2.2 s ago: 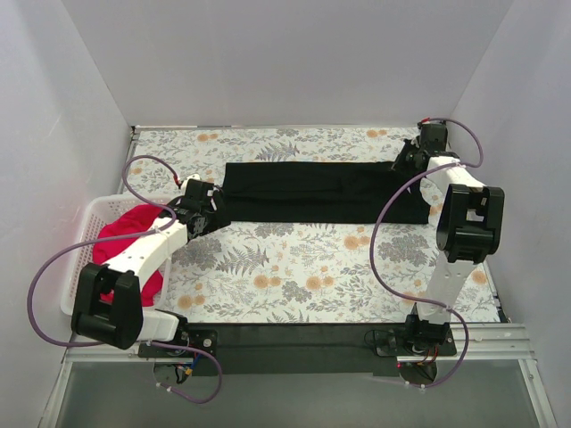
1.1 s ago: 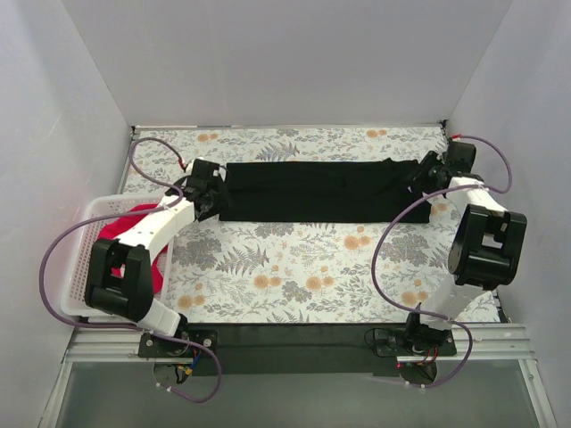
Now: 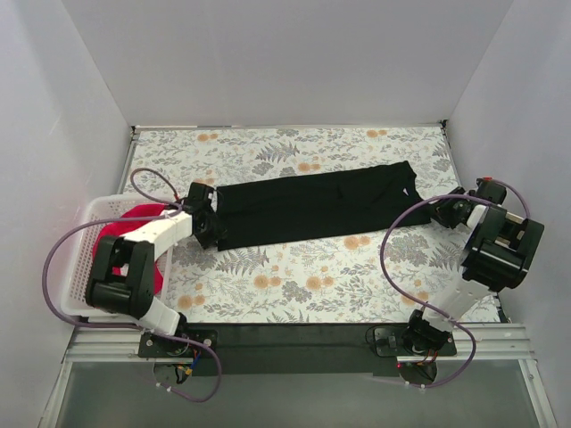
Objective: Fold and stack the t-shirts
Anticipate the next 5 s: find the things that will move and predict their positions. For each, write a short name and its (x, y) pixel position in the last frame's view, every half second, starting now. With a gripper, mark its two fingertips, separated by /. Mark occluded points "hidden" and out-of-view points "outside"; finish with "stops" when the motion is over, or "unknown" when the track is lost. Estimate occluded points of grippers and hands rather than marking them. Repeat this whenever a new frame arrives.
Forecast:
black t-shirt: (319, 206) (319, 206) (317, 208) (313, 216) (319, 226) (319, 226) (319, 226) (318, 240) (318, 269) (320, 276) (320, 276)
robot's left gripper: (218, 244)/(224, 239) (216, 204)/(234, 195) (235, 208)/(244, 205) (268, 273)/(278, 270) (284, 269)/(305, 264) (228, 208)/(248, 198) (222, 217)/(242, 208) (218, 216)/(238, 208) (211, 210)/(231, 201) stops
robot's right gripper: (427, 206)/(432, 213) (404, 186)/(413, 192) (385, 205)/(392, 209) (376, 170)/(382, 174) (352, 164)/(363, 166) (321, 168)/(331, 165) (309, 181)/(318, 178) (280, 215)/(288, 210) (276, 274)/(282, 266) (283, 211)/(290, 204) (283, 222)/(290, 215)

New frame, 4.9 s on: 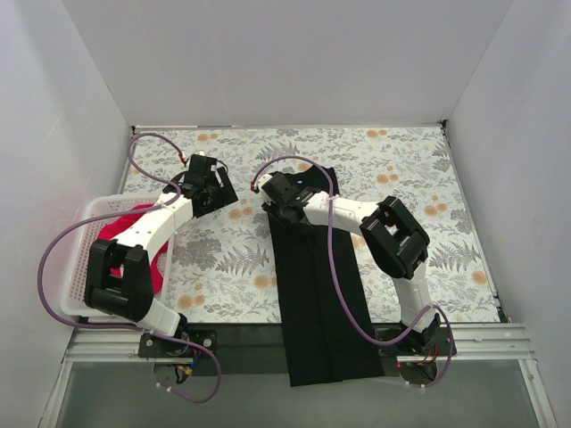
robot's left gripper: (213, 208)/(232, 199) (213, 208)/(233, 199) (214, 208)/(233, 200) (214, 209)/(234, 200) (217, 210)/(236, 201) (244, 200)/(263, 195) (265, 200)/(280, 203) (268, 195)/(281, 198) (266, 194)/(281, 198) (272, 194)/(281, 197) (272, 200)/(280, 203)
robot's right gripper: (283, 222)/(290, 215) (281, 225)/(289, 216) (286, 221)/(289, 217) (285, 219)/(285, 219) (284, 220)/(285, 219) (298, 206)/(311, 196) (327, 231)/(341, 224) stops

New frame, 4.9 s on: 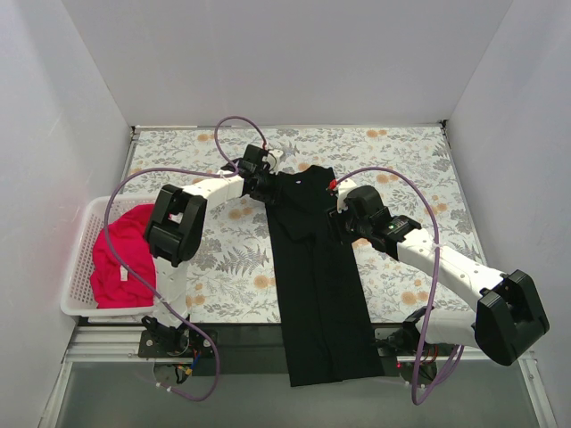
black t-shirt: (320, 276) (320, 276) (320, 276) (320, 276) (311, 261) (298, 229) stops
robot's left gripper: (272, 199)/(281, 202) (275, 197)/(276, 197) (257, 202)/(273, 206) (272, 206)/(278, 205) (283, 200)/(287, 200) (268, 162)/(279, 159) (251, 164)/(271, 157) (245, 233)/(267, 227) (252, 283)/(275, 276) (261, 320)/(282, 317) (263, 324)/(280, 322)
robot's right gripper: (327, 235)/(341, 228) (327, 235)/(340, 228) (327, 238)/(340, 231) (330, 249)/(338, 246) (325, 248)/(330, 246) (313, 209)/(320, 208) (313, 241)/(321, 237) (311, 301)/(313, 298) (310, 316)/(315, 310) (341, 306)/(355, 299) (346, 311)/(354, 308)

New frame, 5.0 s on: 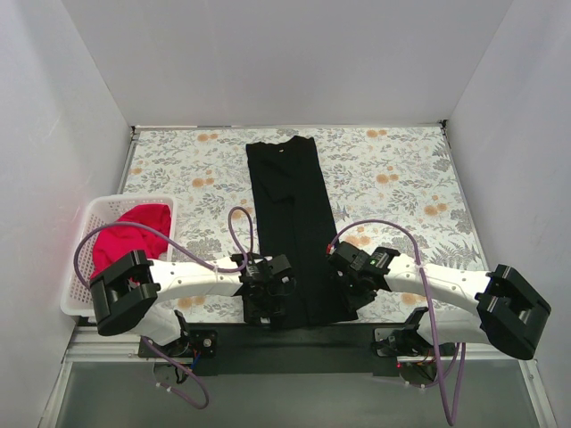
black t-shirt: (298, 233) (298, 232) (295, 227) (292, 201) (291, 193) (290, 189) (290, 188) (290, 188) (289, 189) (288, 192) (287, 199)
robot's left gripper: (263, 324)/(280, 322) (268, 326)/(277, 325) (274, 315)/(274, 315) (264, 231)/(264, 231) (259, 204)/(259, 204) (258, 203)/(258, 203) (251, 205)/(260, 202) (268, 206)/(277, 203) (276, 239)/(276, 239) (277, 246)/(277, 246) (271, 243)/(273, 242)
robot's right gripper: (346, 311)/(354, 308) (347, 312)/(347, 312) (345, 303)/(345, 303) (325, 219)/(325, 219) (325, 193)/(326, 193) (322, 189)/(323, 189) (318, 186)/(322, 185) (311, 190)/(316, 188) (298, 211)/(300, 211) (292, 165)/(296, 163) (305, 212)/(310, 210)

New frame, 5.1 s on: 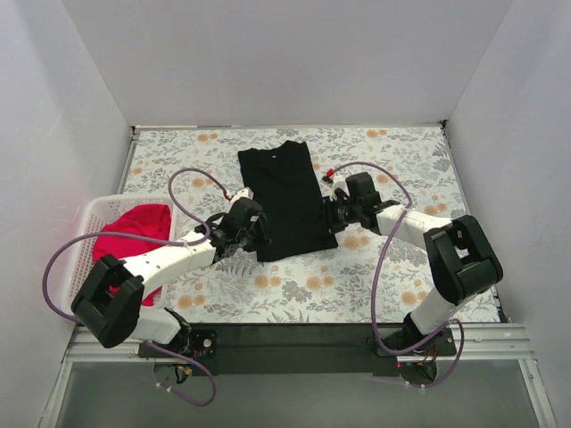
black t-shirt: (286, 202) (289, 209) (293, 220) (293, 220) (295, 217) (295, 217) (295, 217) (295, 217) (295, 217) (295, 217) (295, 225)
robot's left gripper: (270, 240)/(270, 240) (263, 259)/(263, 259) (258, 251)/(258, 251) (260, 217)/(260, 217) (257, 215)/(261, 213) (241, 241)/(264, 231) (242, 278)/(263, 272) (243, 281)/(263, 275) (246, 282)/(263, 277) (252, 278)/(264, 275) (254, 275)/(266, 272)
robot's right gripper: (310, 230)/(314, 229) (324, 244)/(327, 245) (323, 244)/(327, 244) (314, 210)/(318, 211) (329, 208)/(333, 211) (325, 241)/(339, 240) (334, 268)/(347, 266) (334, 269)/(342, 267) (336, 270)/(336, 270) stops

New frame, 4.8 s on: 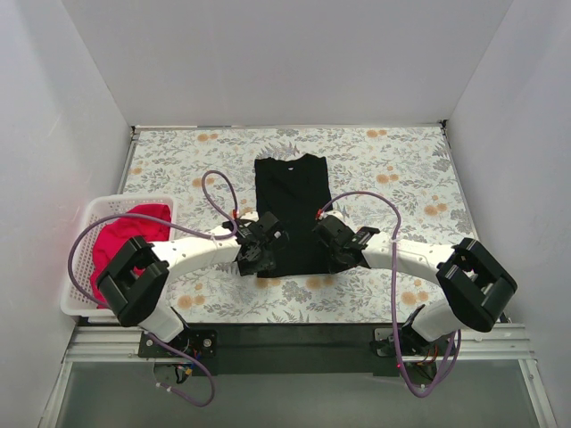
black t-shirt: (295, 217) (294, 235) (292, 253) (295, 242) (292, 230) (289, 224) (287, 221) (286, 219) (285, 218) (285, 218) (283, 213)
robot's left gripper: (255, 272)/(267, 269) (259, 274)/(265, 273) (262, 306)/(262, 306) (268, 282)/(268, 282) (256, 246)/(256, 246) (248, 224)/(248, 224) (246, 210)/(246, 210) (246, 214)/(246, 214) (229, 212)/(250, 201) (252, 214)/(255, 213) (252, 201)/(256, 200)
robot's right gripper: (336, 270)/(336, 270) (335, 270)/(335, 270) (337, 294)/(337, 294) (346, 270)/(346, 270) (333, 220)/(333, 220) (321, 197)/(321, 197) (315, 185)/(315, 185) (311, 186)/(311, 186) (309, 180)/(320, 175) (294, 192)/(302, 187) (295, 185)/(302, 183)

